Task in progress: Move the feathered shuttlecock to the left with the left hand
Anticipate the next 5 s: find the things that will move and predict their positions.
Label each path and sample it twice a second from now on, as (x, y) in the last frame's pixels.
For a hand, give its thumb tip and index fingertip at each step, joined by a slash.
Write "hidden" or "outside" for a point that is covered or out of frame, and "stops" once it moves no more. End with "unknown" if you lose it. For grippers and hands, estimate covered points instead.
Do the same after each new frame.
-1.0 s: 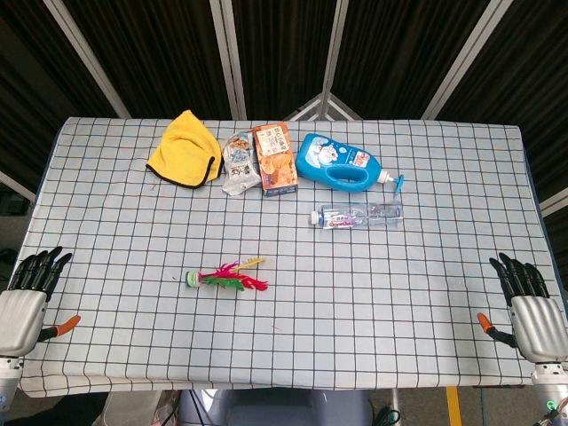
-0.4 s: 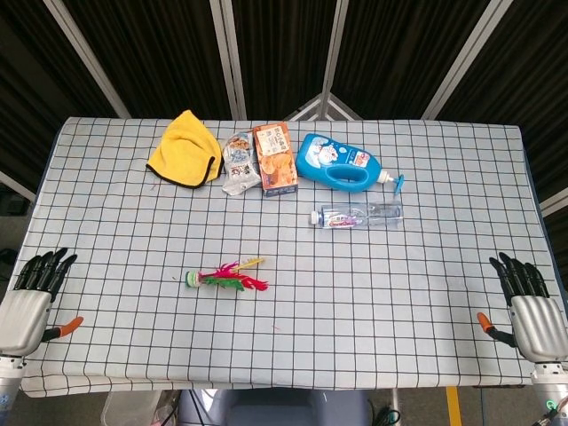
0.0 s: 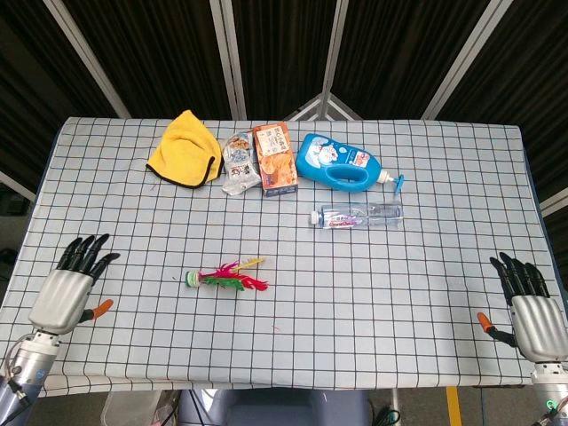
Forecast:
colorful feathered shuttlecock: (225, 278) (225, 278) (225, 278) (225, 278) (225, 278) (226, 281) (207, 264) (183, 263) (179, 264) (172, 267) (169, 267)
left robot hand: (112, 302)/(119, 255) (189, 295)/(195, 271) (227, 291)/(235, 269) (230, 285)/(234, 270) (233, 284)/(234, 279) (226, 278)/(228, 272) (196, 267)/(197, 259) (172, 262)/(173, 256) (169, 266)/(169, 257) (162, 277)/(161, 248) (148, 286)/(143, 223)

